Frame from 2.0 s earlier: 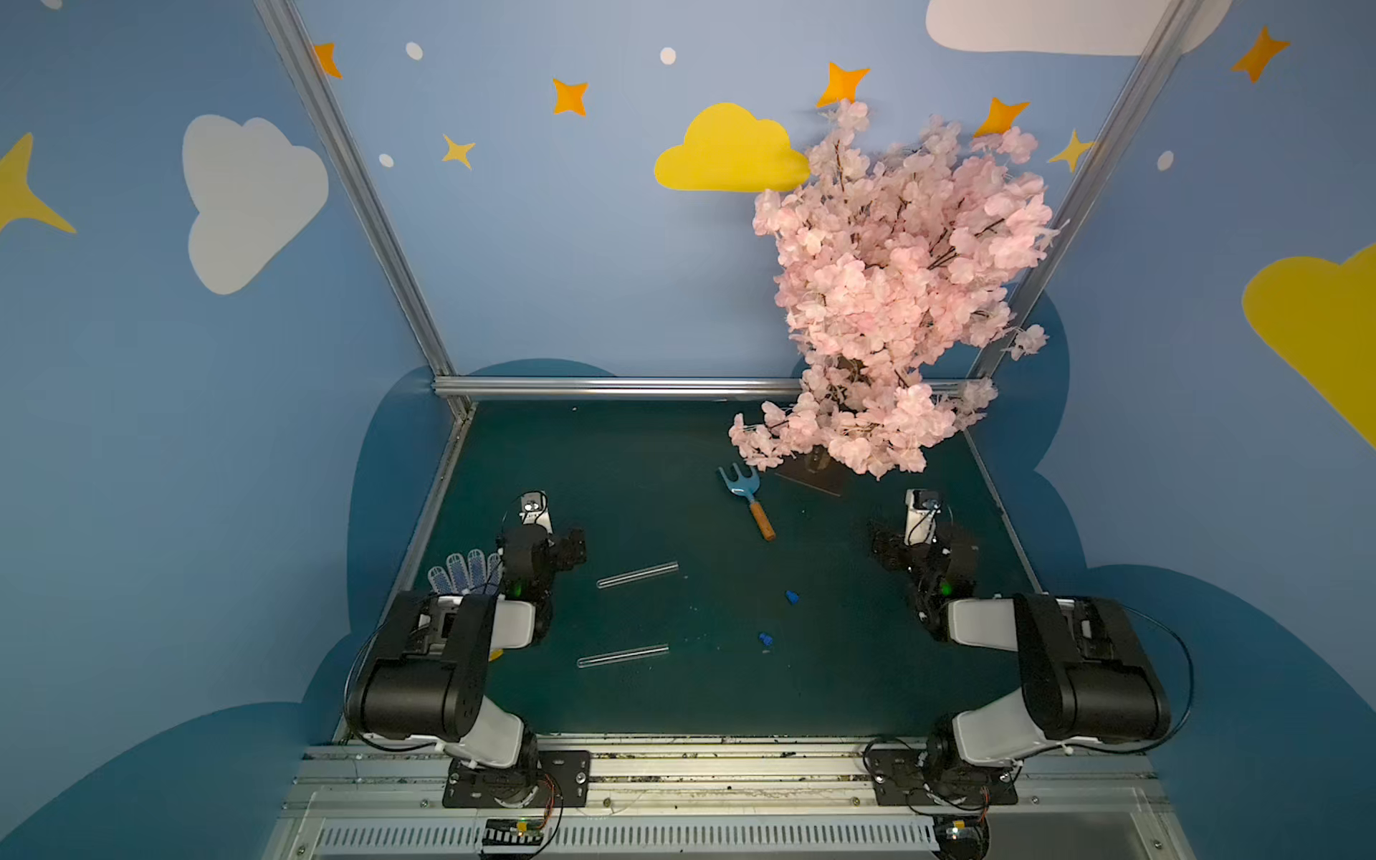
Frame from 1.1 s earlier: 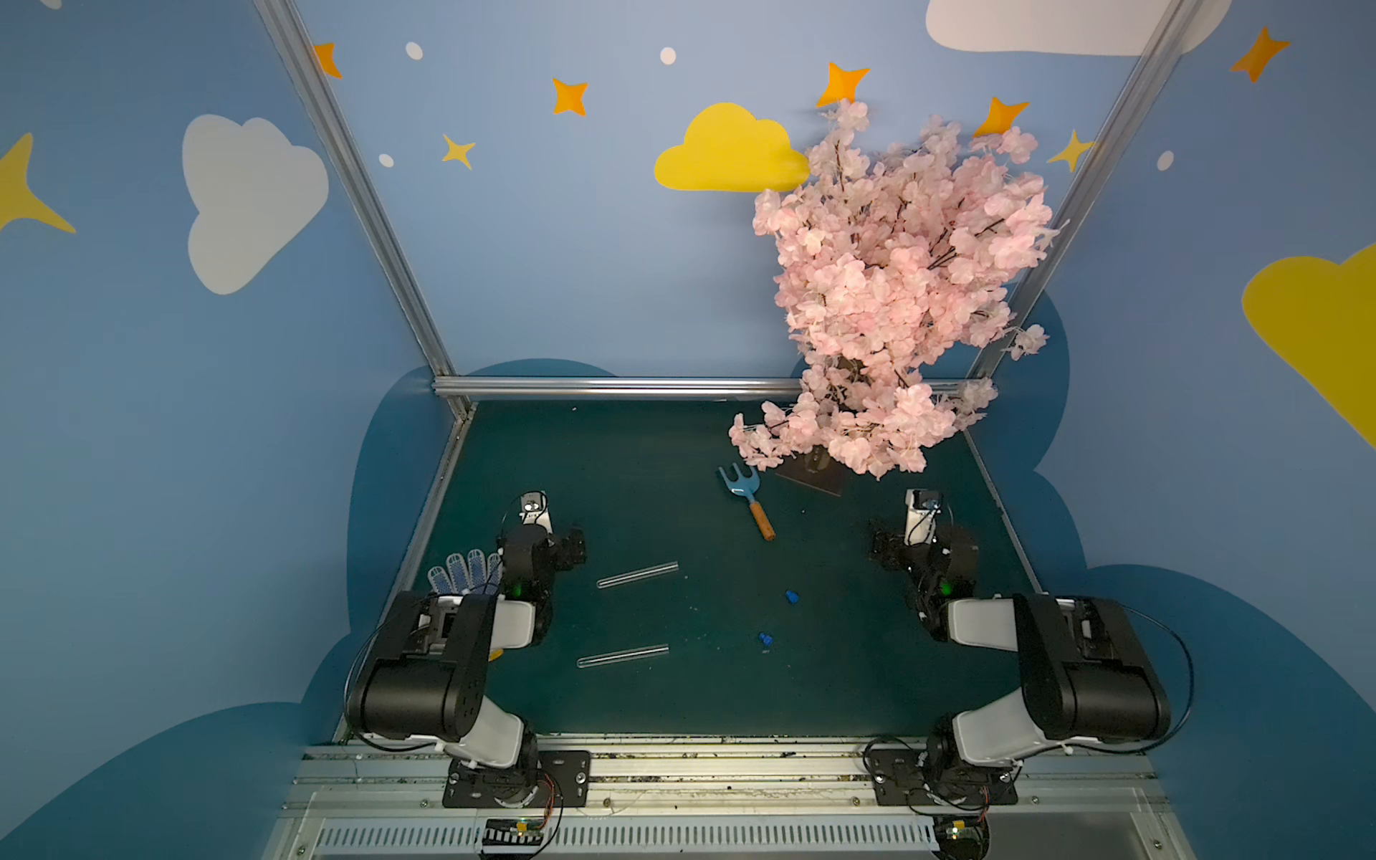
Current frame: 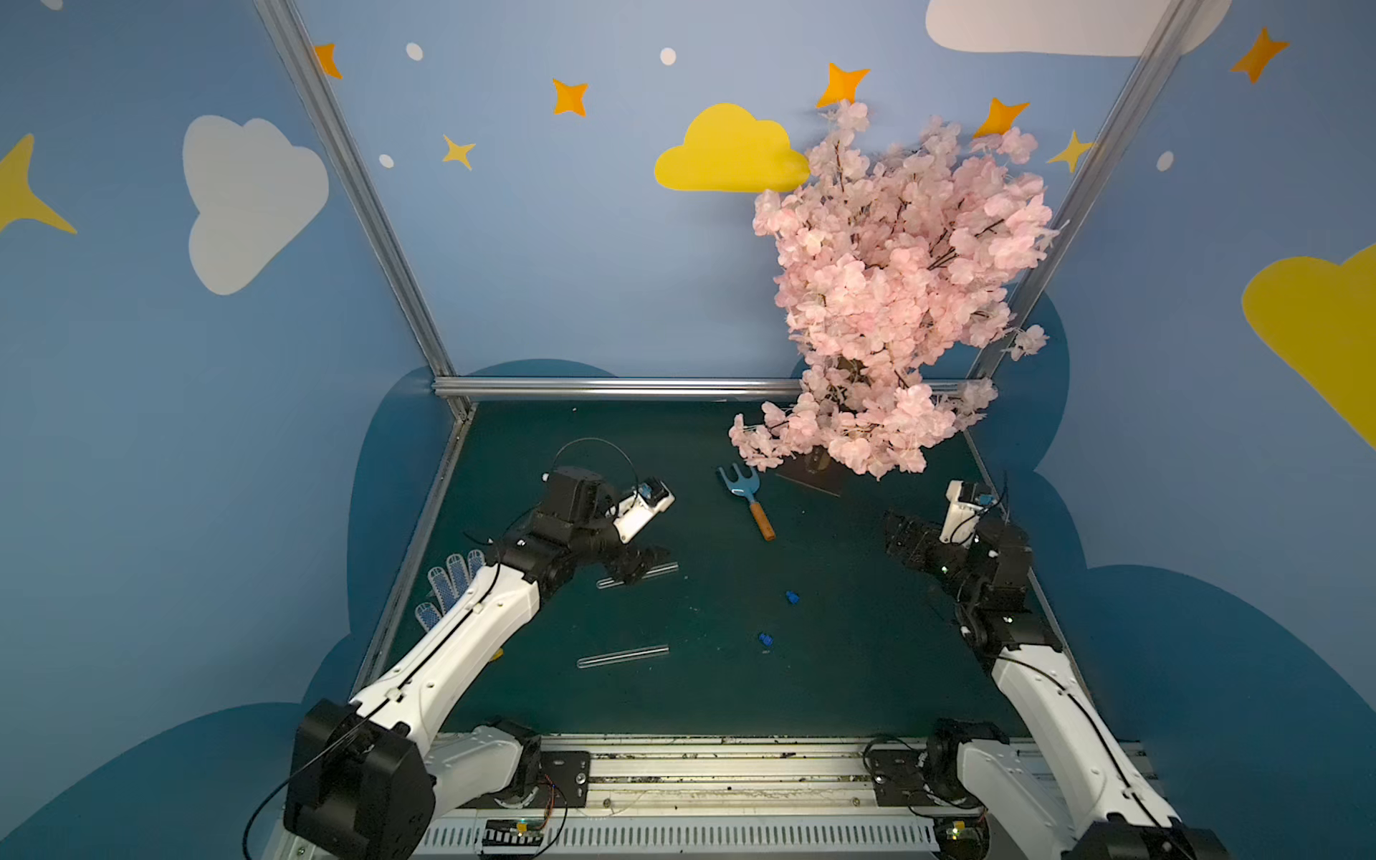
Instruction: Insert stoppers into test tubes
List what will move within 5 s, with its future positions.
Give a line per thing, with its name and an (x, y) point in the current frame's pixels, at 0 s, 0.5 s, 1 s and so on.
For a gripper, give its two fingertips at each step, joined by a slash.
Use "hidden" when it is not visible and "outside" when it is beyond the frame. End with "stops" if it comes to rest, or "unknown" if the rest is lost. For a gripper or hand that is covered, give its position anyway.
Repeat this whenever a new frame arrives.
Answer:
clear test tube: (623, 656) (623, 656) (623, 656) (625, 654) (630, 649) (640, 632) (663, 621) (674, 613) stops
left gripper: (662, 550)/(656, 565) (611, 658)/(617, 677) (609, 649)/(613, 672) (612, 647)/(616, 667) (616, 645)/(618, 659) (624, 632)/(626, 643) (645, 623)/(647, 633) (654, 615)/(657, 626) stops
right gripper: (888, 514)/(884, 544) (894, 516)/(890, 548) (896, 518)/(892, 550) (895, 516)/(891, 551) (891, 518)/(887, 552) (872, 531)/(864, 562) (768, 553)/(761, 577) (714, 571)/(713, 592) (705, 579)/(707, 596) stops

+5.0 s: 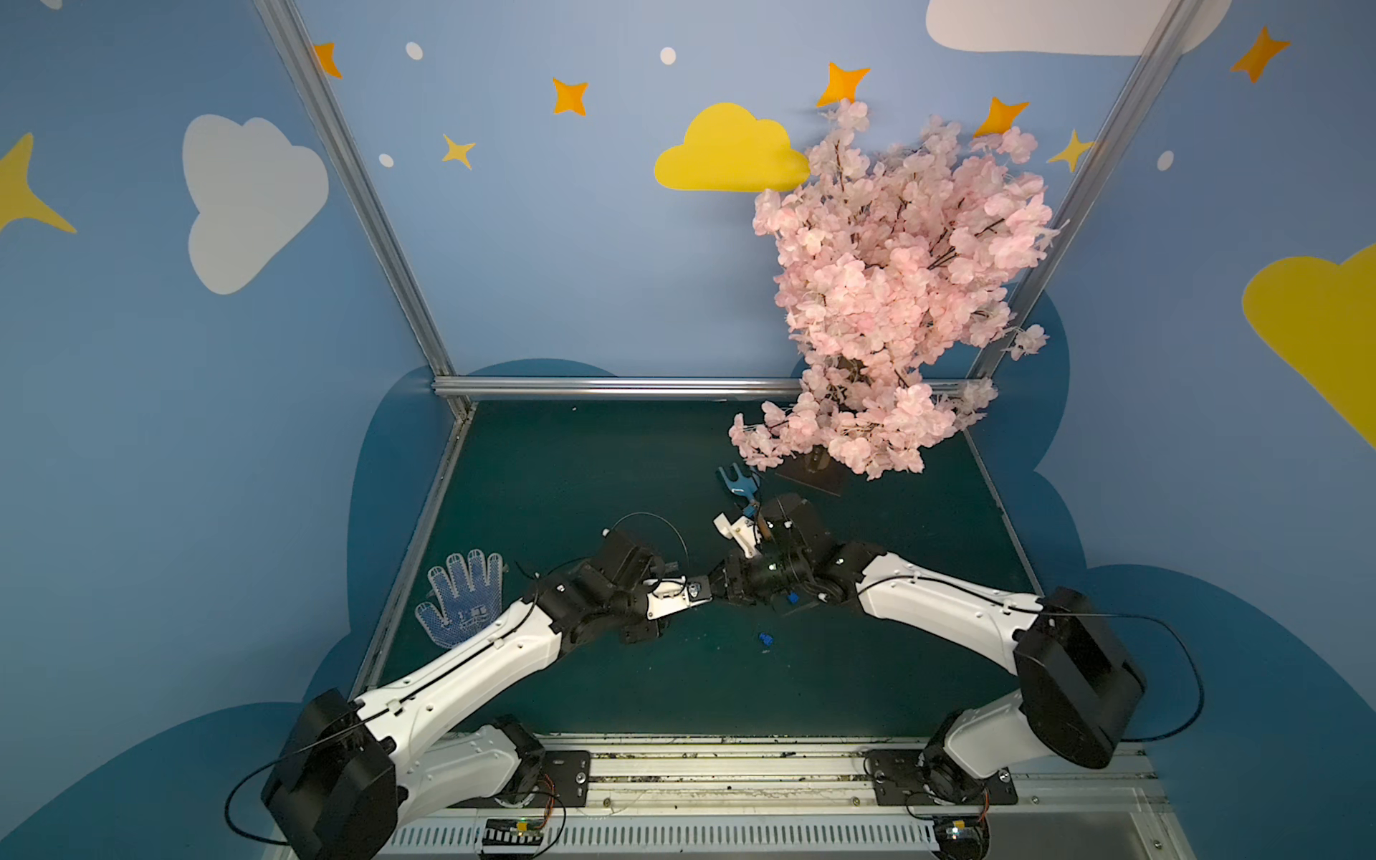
clear test tube: (673, 606) (669, 608) (667, 608) (666, 609) (661, 611) (643, 613) stops
right gripper: (703, 580)/(705, 596) (701, 583)/(703, 598) (701, 583)/(703, 598) (709, 579)/(711, 595) (749, 574)/(750, 589) (768, 630)/(774, 651) (763, 630)/(770, 651) stops

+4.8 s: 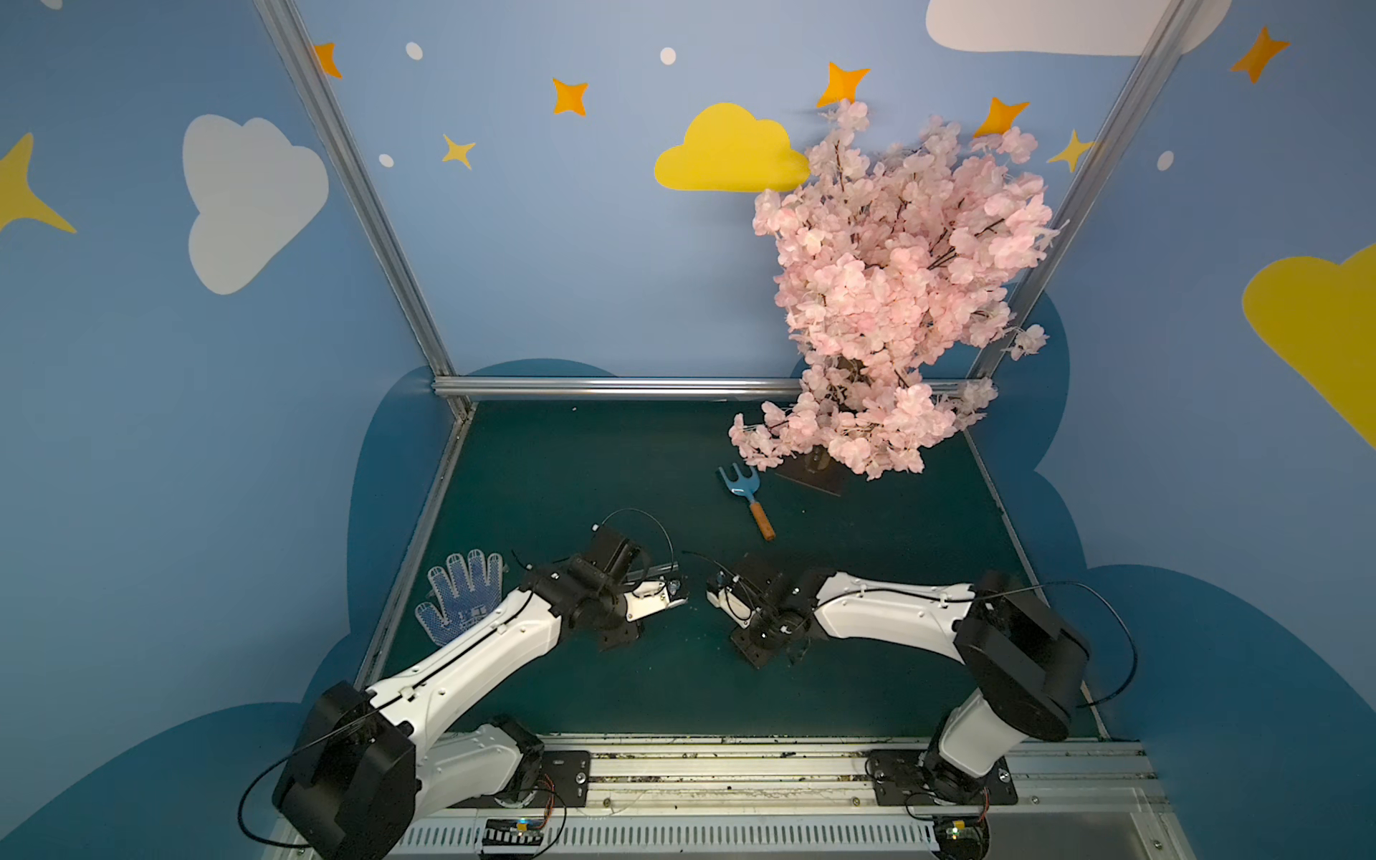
clear test tube: (643, 613) (643, 613) (643, 613) (643, 613) (642, 612) (641, 611) (643, 606) (671, 613) stops
left gripper: (626, 615)/(628, 626) (626, 615)/(628, 626) (626, 615)/(628, 626) (626, 615)/(628, 626) (625, 614)/(627, 625) (623, 613)/(626, 623) (626, 606)/(628, 617) (654, 602)/(649, 613) stops
right gripper: (755, 632)/(761, 651) (759, 632)/(763, 649) (759, 633)/(763, 648) (759, 634)/(763, 647) (759, 634)/(763, 646) (759, 634)/(763, 645) (740, 628)/(742, 639) (733, 639)/(735, 649) stops

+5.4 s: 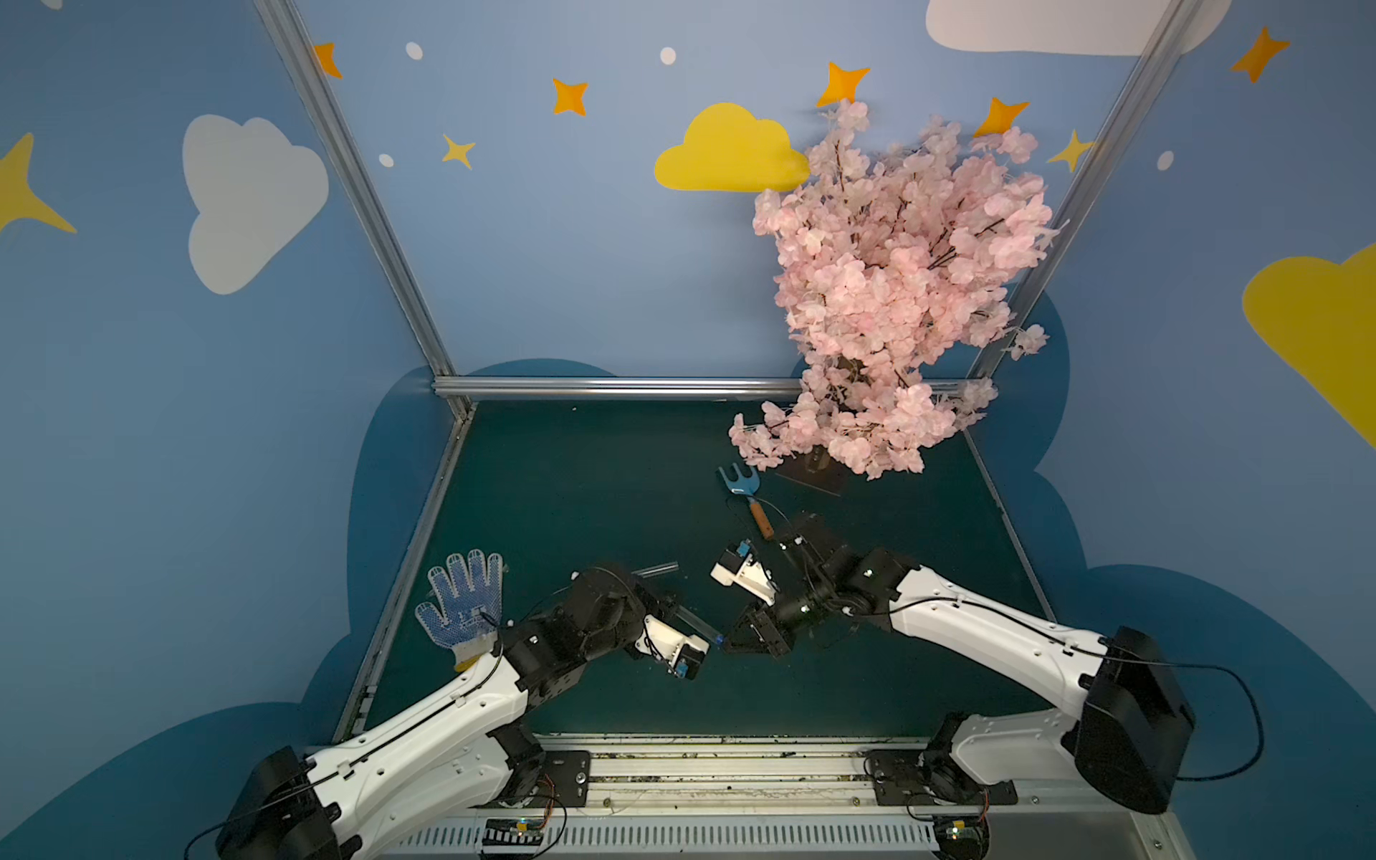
blue stopper: (716, 639) (716, 639) (714, 636) (712, 636) (718, 639) (721, 619) (725, 599) (727, 586) stops
right gripper: (720, 636)/(722, 647) (720, 636)/(722, 647) (718, 632)/(720, 643) (718, 632)/(720, 643) (725, 628)/(729, 647) (734, 610)/(738, 627) (744, 593)/(747, 607) (746, 577)/(748, 588) (740, 574)/(743, 585) stops

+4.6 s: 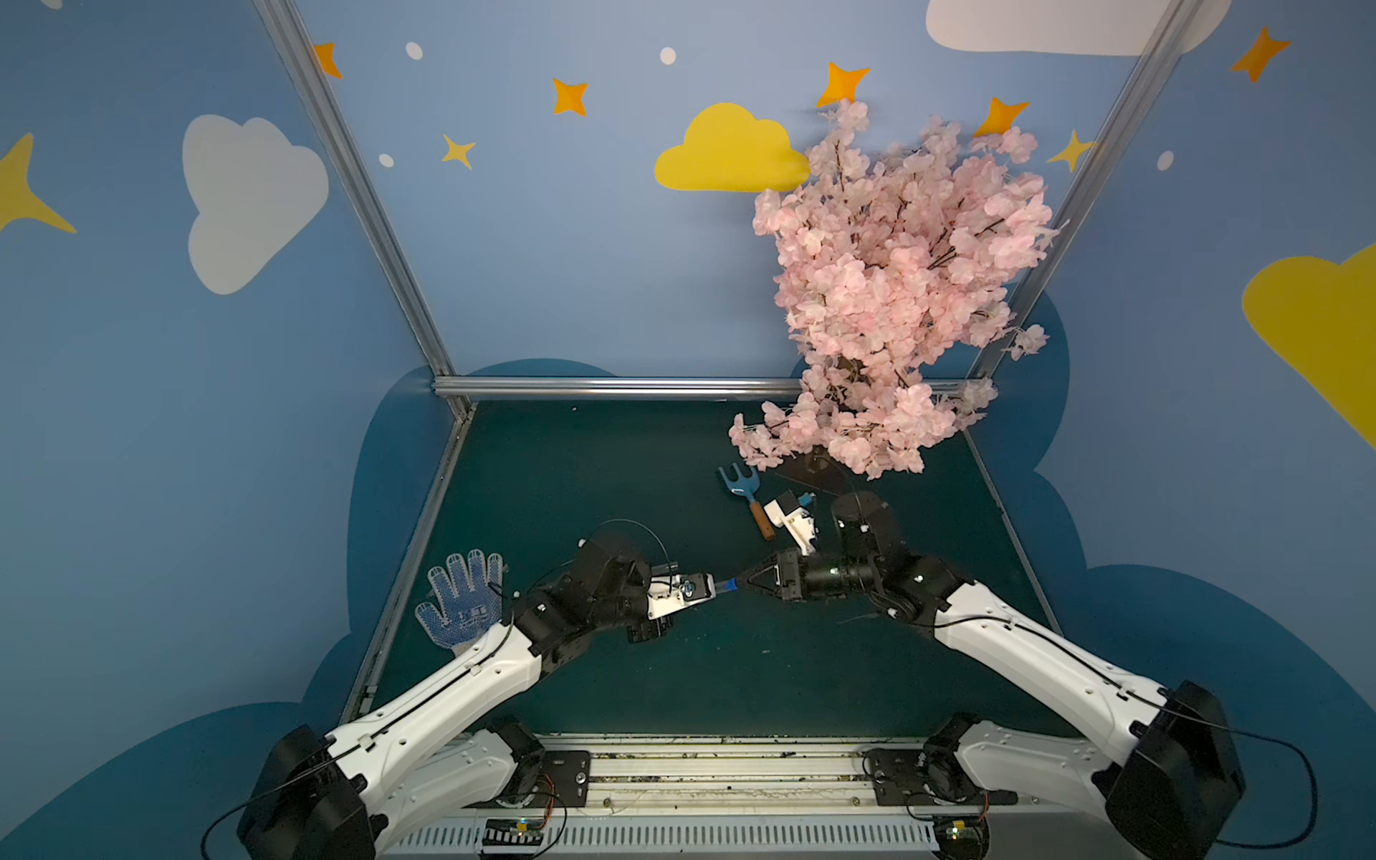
clear test tube: (684, 593) (680, 596) (676, 599) (680, 603) (686, 607) (692, 611) (683, 595) (658, 556) (641, 534) stops
blue stopper: (727, 585) (721, 585) (715, 585) (719, 590) (725, 596) (731, 602) (721, 586) (694, 542) (678, 519) (678, 525) (675, 533)
left gripper: (662, 593)/(664, 604) (658, 598)/(661, 609) (654, 603)/(658, 614) (659, 606)/(663, 617) (666, 608)/(669, 619) (673, 611)/(675, 621) (664, 598)/(666, 608) (641, 557)/(645, 568) (623, 533)/(628, 545) stops
right gripper: (735, 574)/(737, 585) (728, 573)/(731, 584) (722, 572)/(724, 583) (725, 577)/(727, 588) (730, 584)/(732, 595) (735, 591)/(737, 602) (759, 589)/(761, 600) (786, 582)/(789, 596) (802, 590)/(805, 605) stops

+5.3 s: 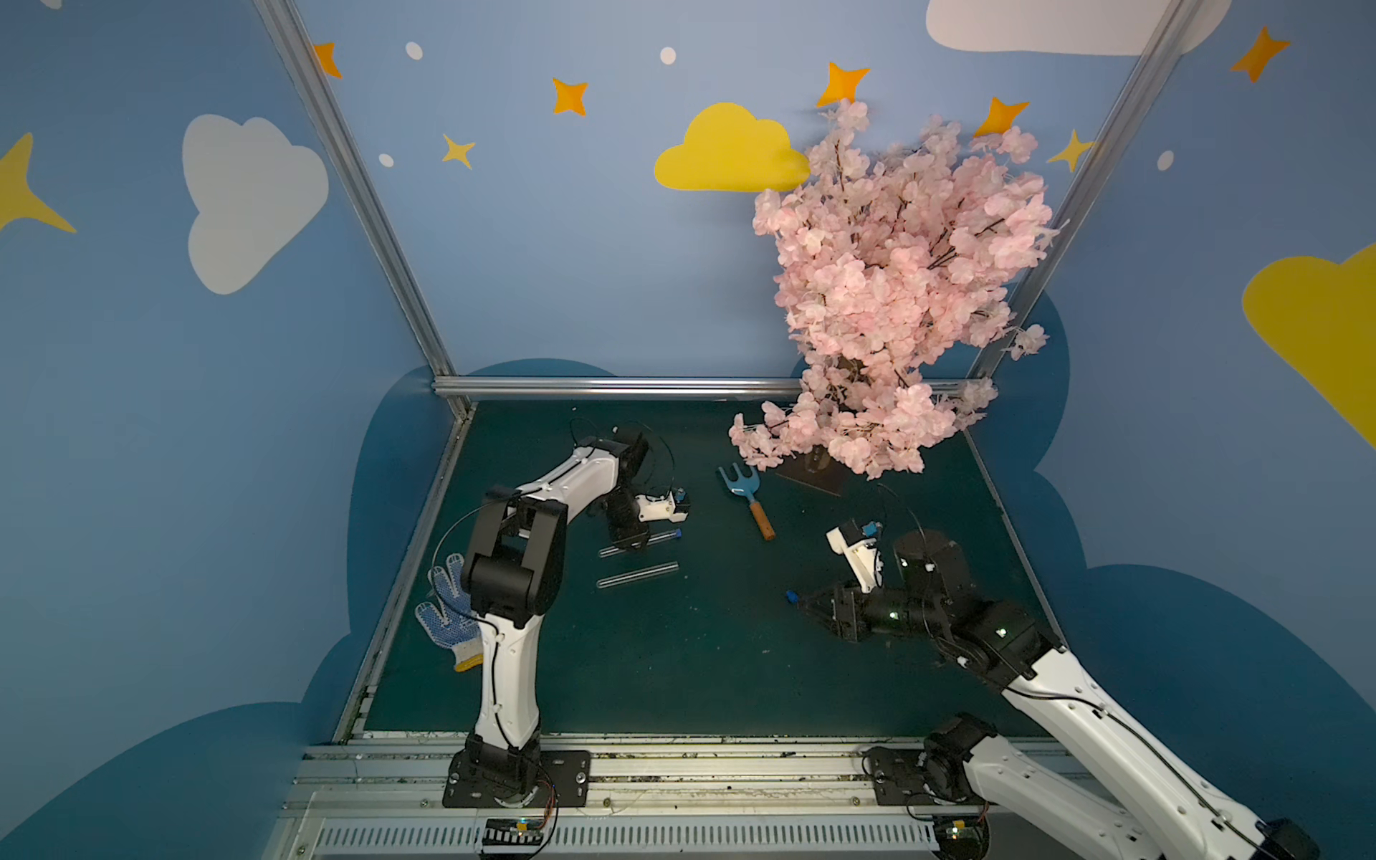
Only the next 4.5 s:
clear test tube: (639, 574) (639, 574) (639, 574) (639, 574) (639, 574) (639, 574) (639, 577) (648, 576) (664, 572) (681, 568)
left gripper: (626, 531)/(632, 553) (631, 514)/(629, 538) (636, 496)/(625, 524) (644, 506)/(627, 535) (644, 547)/(635, 572) (630, 566)/(637, 588) (628, 571)/(632, 587) (636, 573)/(638, 583) (649, 570)/(651, 581) (662, 568)/(664, 579)
right gripper: (804, 596)/(806, 615) (796, 592)/(800, 612) (788, 589)/(793, 608) (783, 586)/(789, 605) (785, 586)/(791, 606) (790, 588)/(796, 609) (794, 589)/(800, 611) (788, 585)/(793, 606) (775, 578)/(779, 597) (762, 571)/(764, 589)

